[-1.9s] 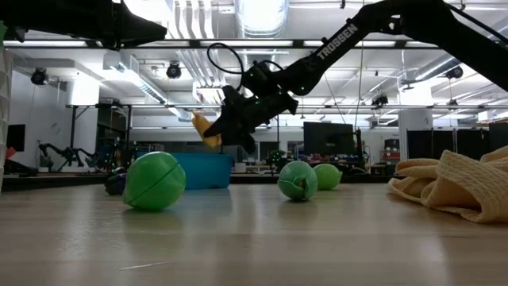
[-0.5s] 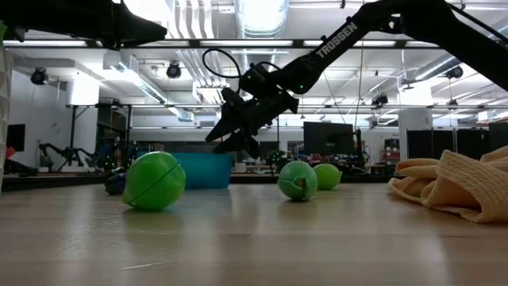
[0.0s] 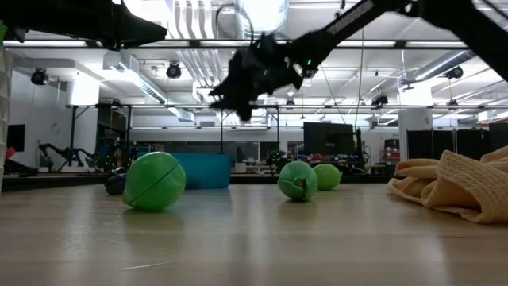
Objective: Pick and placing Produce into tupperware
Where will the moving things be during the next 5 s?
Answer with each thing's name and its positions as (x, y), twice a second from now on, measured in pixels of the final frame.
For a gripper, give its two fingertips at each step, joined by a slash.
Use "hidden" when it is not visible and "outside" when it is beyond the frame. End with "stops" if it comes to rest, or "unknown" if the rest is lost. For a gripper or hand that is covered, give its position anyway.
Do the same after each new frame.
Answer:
robot's right gripper: (207, 96)/(208, 105) (268, 20)/(267, 25) (333, 31)/(330, 34) (350, 50)/(349, 52) (347, 82)/(346, 83) (344, 63)/(342, 72) (343, 59)/(335, 72) (340, 78)/(331, 87) (336, 94)/(326, 87) (340, 98)/(327, 85) (342, 114)/(326, 100)

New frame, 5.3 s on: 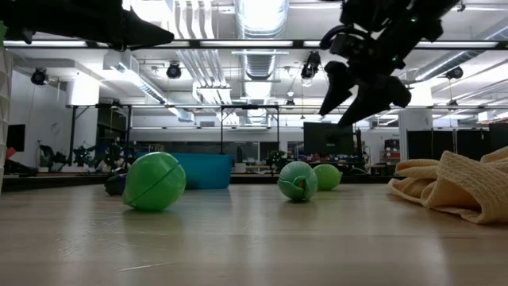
robot's right gripper: (337, 127)/(320, 116) (334, 142)/(316, 134) (335, 162)/(315, 154) (334, 175)/(313, 167) (338, 191)/(317, 183) (334, 191)/(313, 182) (335, 191)/(315, 182) (339, 191)/(320, 184) (339, 192)/(321, 184) (337, 191)/(325, 186) (337, 190)/(324, 185)

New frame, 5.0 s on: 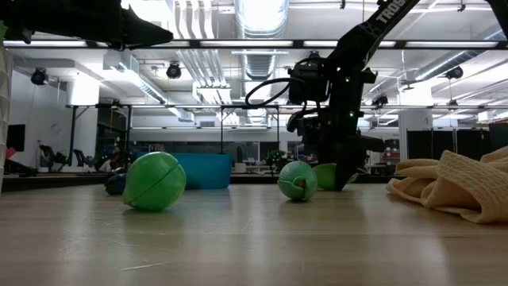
light green toy pear: (331, 177) (325, 171) (303, 156) (265, 125) (227, 111) (201, 110) (198, 117) (198, 124) (196, 122) (195, 121) hidden
robot's right gripper: (337, 190)/(324, 185) (329, 184)/(318, 179) (308, 168)/(299, 165) (265, 134)/(259, 133) (225, 118)/(222, 116) (193, 120)/(193, 119) (193, 131)/(194, 129) (193, 131)/(194, 129) (194, 131)/(195, 129) (192, 129)/(193, 127) (190, 128)/(192, 125)

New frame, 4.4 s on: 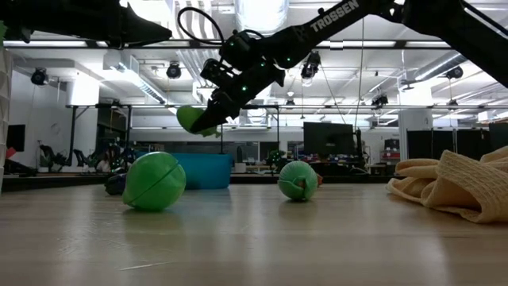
robot's right gripper: (192, 128)/(193, 127) (190, 128)/(192, 125) (190, 128)/(192, 125) (192, 121)/(194, 119) (227, 99)/(228, 100) (265, 103)/(266, 106) (303, 145)/(303, 148) (308, 162)/(307, 163) (309, 169)/(308, 169) (312, 175)/(311, 173) (312, 175)/(310, 173)

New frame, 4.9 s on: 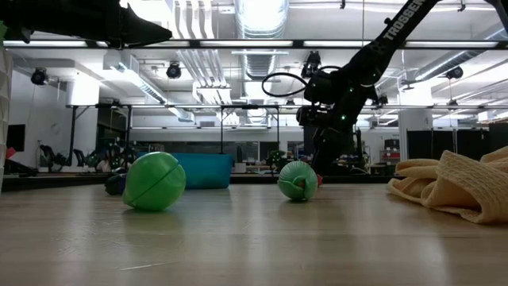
small red toy fruit: (315, 180) (315, 180) (315, 180) (315, 180) (315, 180) hidden (278, 137) (270, 114) (258, 103) (240, 102) (213, 109)
robot's right gripper: (312, 175)/(310, 173) (314, 185)/(313, 183) (311, 186)/(310, 183) (310, 185)/(310, 183) (310, 184)/(309, 183) (309, 182)/(309, 181) (286, 157)/(286, 158) (265, 111)/(262, 117) (254, 99)/(251, 105) (235, 98)/(234, 102) (208, 104)/(209, 108)

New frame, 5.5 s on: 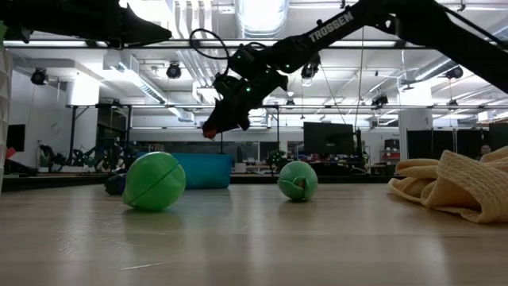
robot's right gripper: (204, 129)/(207, 132) (206, 137)/(210, 140) (206, 137)/(210, 140) (204, 136)/(209, 140) (207, 114)/(211, 119) (241, 48)/(240, 54) (293, 42)/(290, 46) (311, 68)/(308, 73) (291, 47)/(289, 70) (278, 60)/(284, 90) (279, 110)/(302, 124)

